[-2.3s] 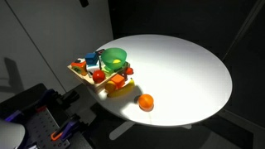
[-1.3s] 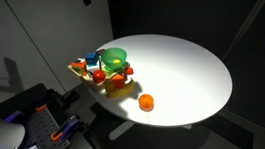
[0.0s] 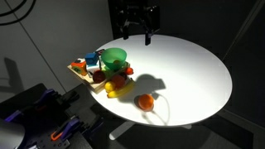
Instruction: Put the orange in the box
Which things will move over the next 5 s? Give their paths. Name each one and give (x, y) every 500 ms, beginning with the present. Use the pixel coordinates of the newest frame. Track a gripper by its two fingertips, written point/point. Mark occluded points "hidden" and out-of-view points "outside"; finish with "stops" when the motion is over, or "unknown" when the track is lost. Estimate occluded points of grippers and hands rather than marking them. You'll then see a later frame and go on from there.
orange: (146, 102) (146, 102) (146, 102) (146, 102) (146, 102) (146, 102) (146, 102) (146, 102) (146, 102) (147, 100) (146, 92)
gripper: (147, 45)/(127, 40) (157, 54)/(136, 49) (157, 55)/(136, 49) (156, 57)/(136, 51) (155, 74)/(136, 66) (155, 91)/(136, 82) (157, 100)/(138, 92) (156, 100)/(138, 93) (154, 105)/(138, 99) (153, 106)/(140, 100) (152, 97)/(138, 92)

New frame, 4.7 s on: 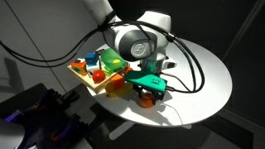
orange: (147, 100) (145, 88) (139, 74) (132, 63) (130, 63) (130, 63) (126, 55) (113, 46) (99, 44) (92, 43) (91, 43)
gripper: (154, 104)/(140, 99) (151, 92)/(137, 87) (146, 75)/(132, 72) (137, 65)/(123, 63) (137, 65)/(122, 63) (136, 65)/(122, 63) (133, 58)/(119, 57) (120, 46)/(106, 46) (105, 43)/(91, 43) (98, 41)/(84, 42) (96, 42)/(83, 42)

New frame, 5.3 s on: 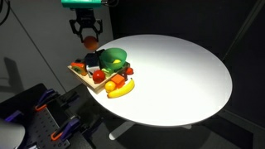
orange: (91, 43) (90, 43) (89, 43) (90, 43) (93, 45) (96, 46) (101, 53) (106, 61) stops
gripper: (97, 42)/(83, 43) (97, 43)/(83, 43) (95, 42)/(81, 43) (95, 43)/(83, 43) (98, 44)/(87, 43) (101, 46)/(90, 45) (102, 48)/(92, 47) (103, 46)/(90, 45) (99, 41)/(85, 40) (95, 34)/(81, 33) (88, 33)/(73, 32)

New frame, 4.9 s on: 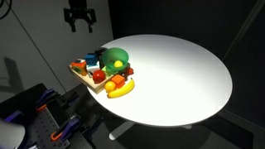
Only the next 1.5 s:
gripper: (90, 33)/(75, 32) (84, 31)/(69, 31) (83, 25)/(70, 25) (83, 25)/(70, 24)

